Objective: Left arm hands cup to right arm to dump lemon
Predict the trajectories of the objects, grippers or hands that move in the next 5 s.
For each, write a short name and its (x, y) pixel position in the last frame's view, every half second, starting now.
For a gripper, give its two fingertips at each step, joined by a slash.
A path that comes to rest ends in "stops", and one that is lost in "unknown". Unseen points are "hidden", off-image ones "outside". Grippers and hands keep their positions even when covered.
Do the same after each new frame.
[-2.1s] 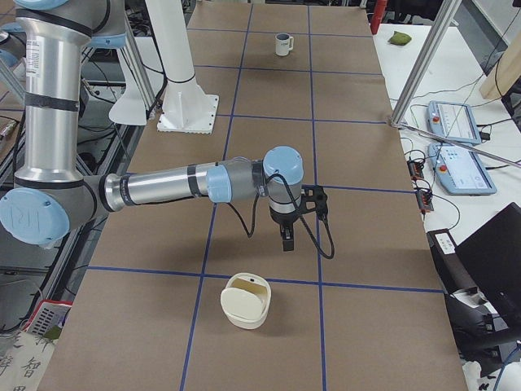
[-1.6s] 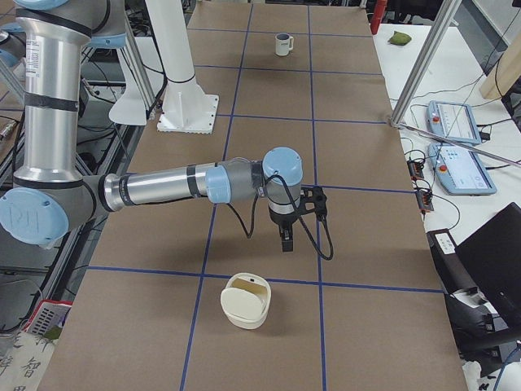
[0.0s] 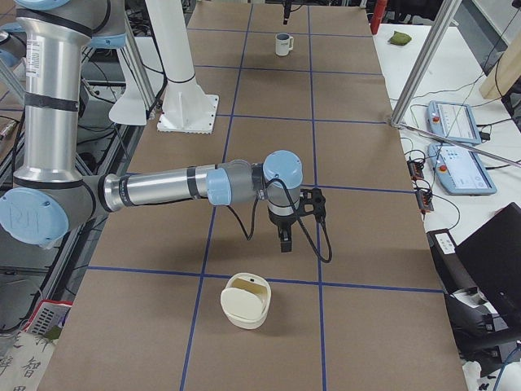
white mug: (283, 45) (283, 45) (283, 45) (283, 45) (284, 45) (284, 45) (288, 47) (292, 49) (297, 53) (301, 61) (309, 65)
robot's left gripper: (285, 21)/(284, 27) (282, 26)/(282, 33) (282, 29)/(282, 36) (282, 33)/(281, 40) (280, 36)/(280, 41) (281, 39)/(281, 40) (285, 36)/(285, 36) (291, 38)/(291, 38) (293, 47)/(293, 47) (296, 54)/(297, 54) (302, 57)/(303, 58)
robot's right gripper: (282, 220)/(285, 247) (282, 220)/(286, 247) (282, 219)/(285, 246) (281, 219)/(285, 246) (281, 219)/(285, 246) (281, 218)/(285, 245) (285, 211)/(290, 238) (287, 198)/(296, 223) (293, 183)/(304, 205) (306, 163)/(320, 179) (308, 139)/(321, 153)

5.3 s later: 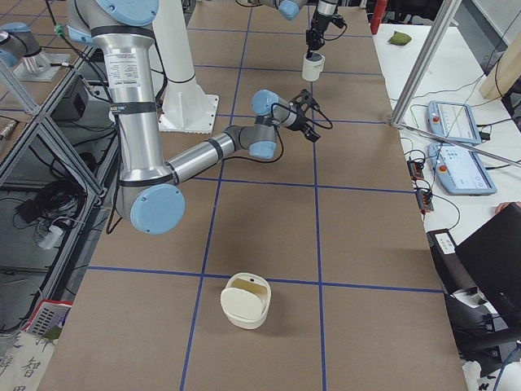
white mug: (313, 68) (315, 70) (318, 71) (317, 74) (313, 77) (308, 80) (304, 83) (302, 83) (299, 84) (297, 85) (294, 86)
robot's left gripper: (307, 60)/(307, 60) (313, 63)/(313, 63) (315, 64)/(315, 64) (311, 67)/(312, 67) (305, 72)/(305, 73) (300, 75)/(301, 76) (299, 75)/(300, 76) (296, 77)/(296, 78) (293, 78)/(294, 78) (291, 78)/(291, 79) (287, 79)/(287, 79)
robot's right gripper: (307, 123)/(318, 138) (296, 106)/(305, 119) (286, 98)/(295, 111) (286, 89)/(295, 102) (286, 86)/(294, 98) stops

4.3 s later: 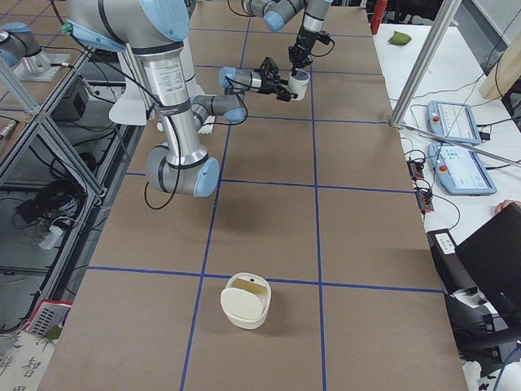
white mug: (298, 85) (295, 85) (293, 86) (292, 86) (293, 90) (294, 103) (296, 116) (296, 133) (294, 156) (286, 183) (277, 210)
robot's left gripper: (292, 78)/(293, 78) (289, 79)/(289, 79) (286, 79)/(286, 80) (285, 80)/(286, 80) (283, 73)/(292, 79) (287, 59)/(301, 67) (289, 58)/(303, 66) (289, 59)/(303, 67) (290, 60)/(303, 68) stops
robot's right gripper: (290, 85)/(297, 97) (290, 85)/(297, 97) (290, 85)/(297, 98) (290, 86)/(297, 98) (290, 87)/(297, 98) (291, 88)/(298, 99) (294, 108)/(301, 120) (296, 135)/(302, 150) (296, 155)/(300, 172) (288, 183)/(292, 203) (281, 204)/(282, 227)

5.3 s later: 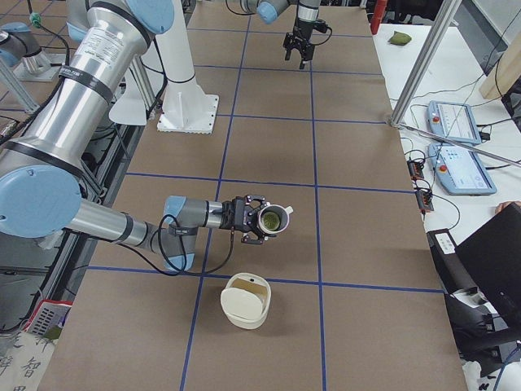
white mug: (274, 219) (265, 233) (257, 248) (255, 253) (256, 256) (256, 258) (260, 258) (259, 257) (257, 257) (256, 255) (258, 251)
robot's right gripper: (278, 211)/(277, 235) (266, 237)/(262, 263) (264, 235)/(258, 258) (260, 241)/(253, 260) (262, 242)/(254, 256) (266, 248)/(257, 257) (272, 251)/(263, 255) (272, 251)/(262, 250) (269, 251)/(259, 248) (265, 252)/(255, 245) (261, 258)/(251, 247)

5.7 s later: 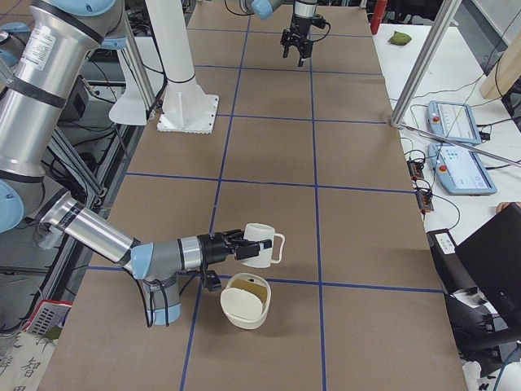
white mug: (260, 245) (277, 228) (295, 211) (312, 194) (326, 174) (332, 148) (337, 122) (330, 107) (319, 97) (310, 91) (304, 89)
robot's left gripper: (286, 61)/(299, 70) (286, 61)/(299, 70) (286, 62)/(299, 70) (287, 61)/(300, 69) (290, 59)/(303, 68) (296, 56)/(309, 64) (304, 52)/(316, 60) (311, 48)/(323, 56) stops
robot's right gripper: (272, 243)/(261, 235) (287, 227)/(275, 223) (304, 211)/(290, 214) (328, 179)/(312, 193) (337, 162)/(325, 184) (347, 139)/(341, 162) (341, 118)/(338, 137) (327, 101)/(327, 117) (316, 95)/(317, 110) (310, 90)/(310, 104) (302, 92)/(304, 106)

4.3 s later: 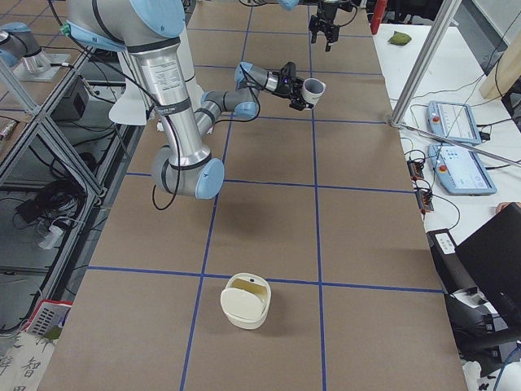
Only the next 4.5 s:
white mug: (313, 92) (307, 90) (301, 88) (300, 86) (301, 83) (302, 82) stops
robot's left gripper: (313, 47)/(326, 55) (314, 48)/(326, 56) (313, 49)/(326, 57) (311, 53)/(323, 61) (303, 57)/(315, 66) (295, 63)/(305, 71) (294, 65)/(303, 73) (294, 67)/(301, 74) (293, 69)/(299, 75) (294, 71)/(297, 74)
robot's right gripper: (312, 92)/(313, 107) (305, 90)/(306, 104) (301, 90)/(303, 101) (299, 87)/(303, 96) (300, 85)/(303, 95) (302, 84)/(305, 93) stops

